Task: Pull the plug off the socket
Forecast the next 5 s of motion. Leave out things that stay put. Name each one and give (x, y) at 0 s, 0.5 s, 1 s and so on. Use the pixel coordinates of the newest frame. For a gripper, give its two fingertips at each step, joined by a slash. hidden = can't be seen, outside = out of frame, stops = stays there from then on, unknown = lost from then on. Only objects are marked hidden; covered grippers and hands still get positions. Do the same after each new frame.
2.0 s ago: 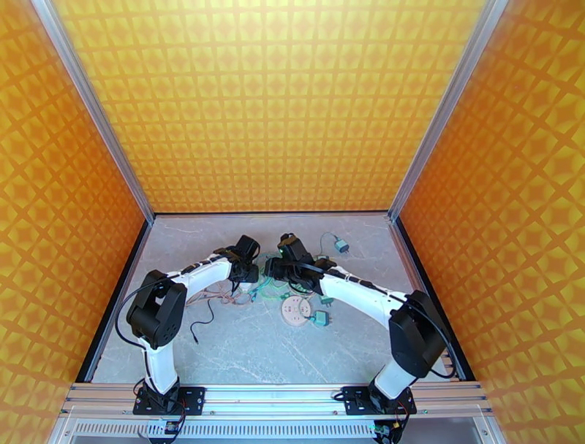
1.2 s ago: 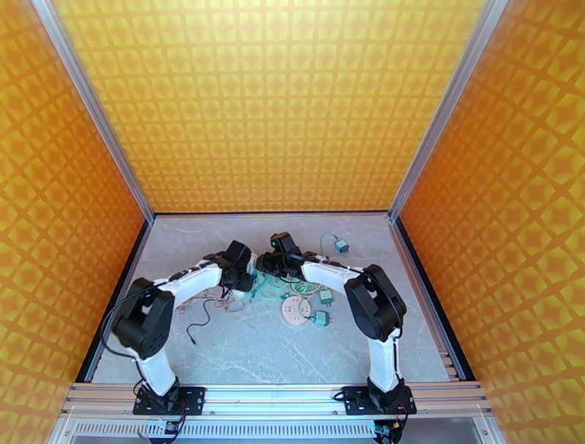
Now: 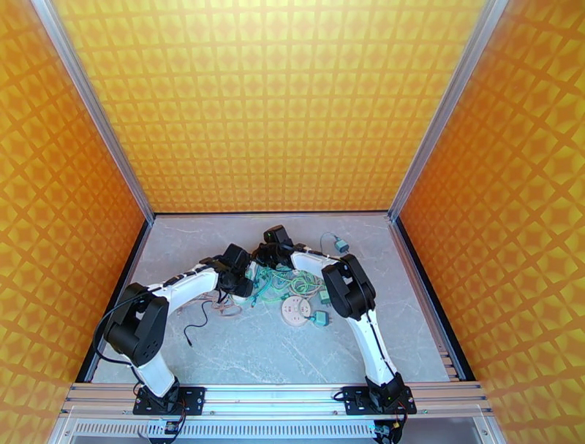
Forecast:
white plug with green cable: (239, 293) (240, 294) hidden hidden hidden hidden (252, 331) (255, 335) (258, 340) stops
left gripper: (232, 291)/(248, 294) (233, 292)/(249, 295) (229, 284)/(244, 287) (207, 267)/(223, 268) (216, 288)/(232, 289) (230, 311)/(245, 312) (239, 322)/(254, 323) (234, 311)/(251, 312) (229, 300)/(247, 301) (233, 292)/(251, 293) (238, 284)/(257, 286)

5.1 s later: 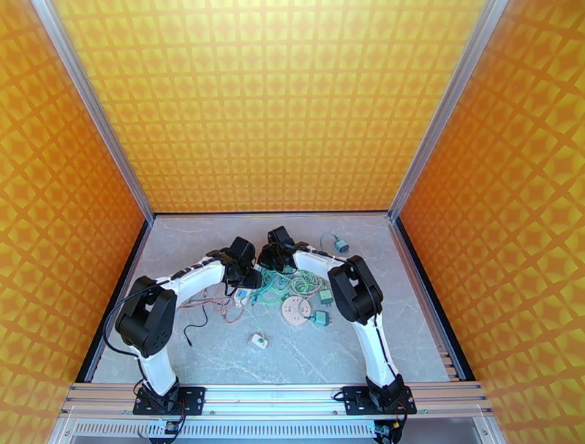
left gripper: (239, 282)/(258, 284) (239, 279)/(256, 282) (240, 276)/(257, 278) (241, 275)/(256, 278) (240, 272)/(255, 274) (239, 268)/(253, 270) (218, 259)/(231, 261) (196, 266)/(209, 268) (191, 301)/(205, 303) (194, 315)/(211, 312) (197, 314)/(216, 308)

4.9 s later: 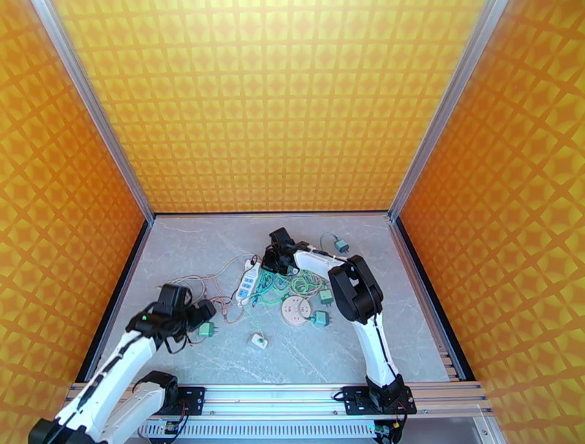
left gripper: (196, 320)/(215, 313) (203, 290)/(222, 288) (234, 273)/(253, 273) (237, 272)/(255, 273) (241, 270)/(258, 272) (243, 269)/(260, 271) (243, 269)/(259, 271) (243, 269)/(257, 272) (243, 269)/(257, 271) (244, 266)/(259, 270) (245, 264)/(260, 268)
right gripper: (265, 270)/(261, 264) (266, 271)/(262, 264) (279, 265)/(269, 259) (274, 264)/(265, 258) (270, 264)/(262, 257) (266, 263)/(259, 256) (264, 264)/(258, 257) (263, 265)/(257, 257) (264, 263)/(257, 256) stops

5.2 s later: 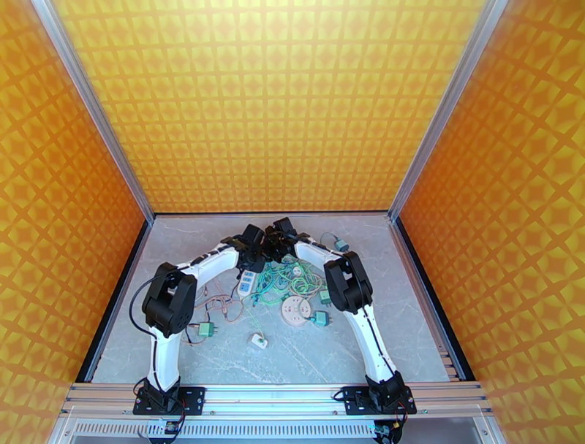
left gripper: (246, 263)/(261, 267) (246, 263)/(261, 267) (247, 264)/(261, 268) (247, 264)/(261, 269) (243, 259)/(258, 262) (234, 255)/(249, 257) (223, 251)/(238, 252) (211, 248)/(227, 247) (201, 248)/(218, 246) (191, 250)/(210, 248) (180, 255)/(202, 252)
right gripper: (267, 259)/(261, 253) (267, 260)/(261, 253) (267, 260)/(261, 254) (267, 260)/(261, 254) (266, 261)/(260, 255) (274, 264)/(269, 256) (287, 269)/(284, 258) (300, 274)/(299, 260) (315, 276)/(323, 265) (332, 276)/(353, 271) (343, 275)/(376, 275)

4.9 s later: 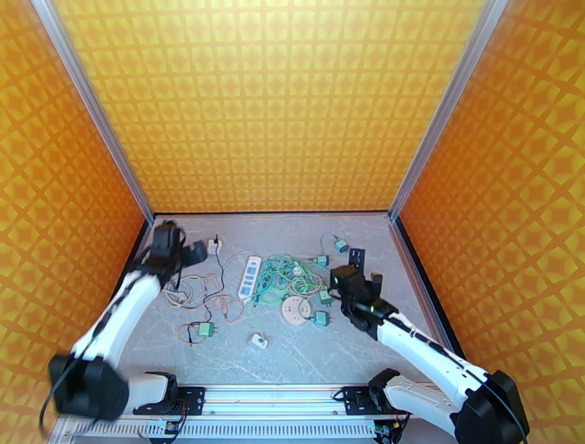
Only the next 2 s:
left gripper: (184, 252)/(204, 249) (166, 268)/(197, 263) (157, 277)/(194, 271) (160, 274)/(197, 270) (159, 272)/(197, 269)

